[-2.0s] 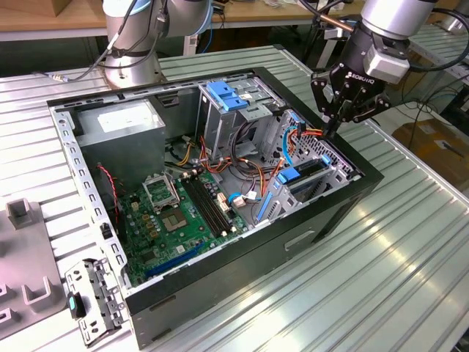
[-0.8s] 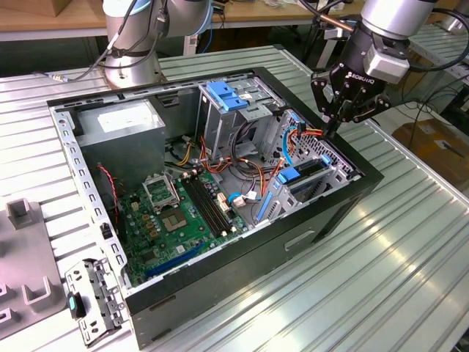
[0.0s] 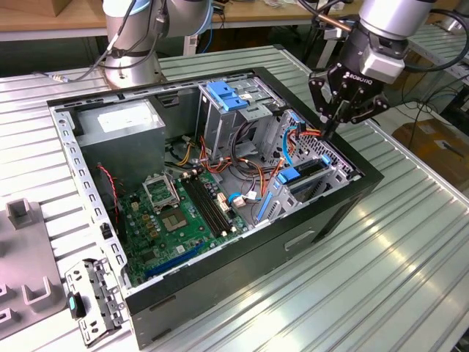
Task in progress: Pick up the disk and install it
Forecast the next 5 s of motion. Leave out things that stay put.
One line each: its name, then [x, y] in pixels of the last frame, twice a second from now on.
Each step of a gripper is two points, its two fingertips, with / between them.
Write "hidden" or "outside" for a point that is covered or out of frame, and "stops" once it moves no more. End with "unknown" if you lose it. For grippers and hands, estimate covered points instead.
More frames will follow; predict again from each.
gripper: [325, 131]/[328, 133] [324, 132]/[327, 133] [323, 132]/[327, 133] [323, 132]/[326, 134] [322, 132]/[326, 134] [322, 132]/[325, 134] [321, 133]/[324, 135] [319, 133]/[322, 136] [317, 134]/[320, 136] [317, 135]/[320, 137] [314, 136]/[317, 138]

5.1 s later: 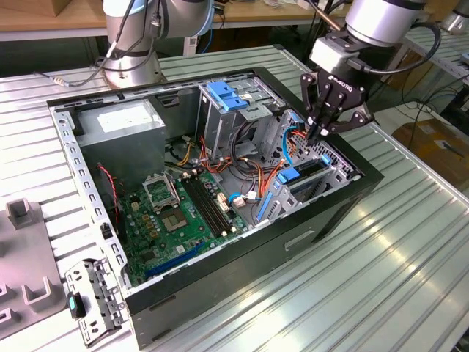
multicolored SATA power cable: [300, 137] [300, 140] [300, 143] [300, 146] stops
gripper: [313, 137]/[315, 139] [313, 141]/[316, 143] [316, 148]/[318, 150] [312, 152]/[315, 154] [313, 153]/[315, 156] stops

